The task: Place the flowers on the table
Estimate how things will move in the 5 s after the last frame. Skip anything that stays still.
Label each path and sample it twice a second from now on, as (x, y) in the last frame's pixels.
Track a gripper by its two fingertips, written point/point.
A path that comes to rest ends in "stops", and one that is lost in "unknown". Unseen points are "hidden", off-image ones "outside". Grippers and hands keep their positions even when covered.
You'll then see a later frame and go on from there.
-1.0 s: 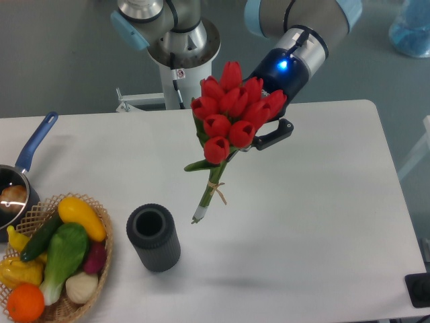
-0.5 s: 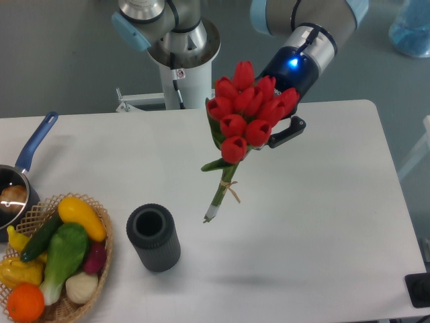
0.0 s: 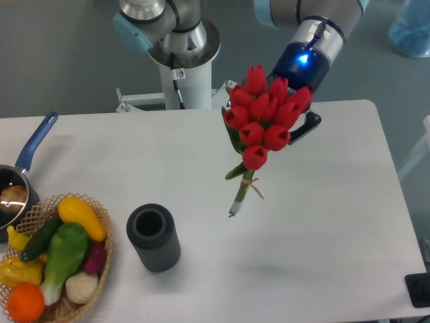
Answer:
red tulip bouquet: (263, 126) (282, 128) (296, 136) (286, 159) (277, 181) (268, 202) (263, 217) (263, 229) (269, 239) (275, 240) (276, 239)
gripper: (262, 159)/(241, 147) (286, 165)/(265, 157) (310, 139)/(288, 137) (298, 132)/(278, 131) (283, 167)/(264, 164) (281, 192)/(263, 188) (277, 201)/(259, 197) (273, 215)/(252, 210) (272, 217)/(251, 211) (290, 202)/(251, 195) (312, 173)/(272, 167)

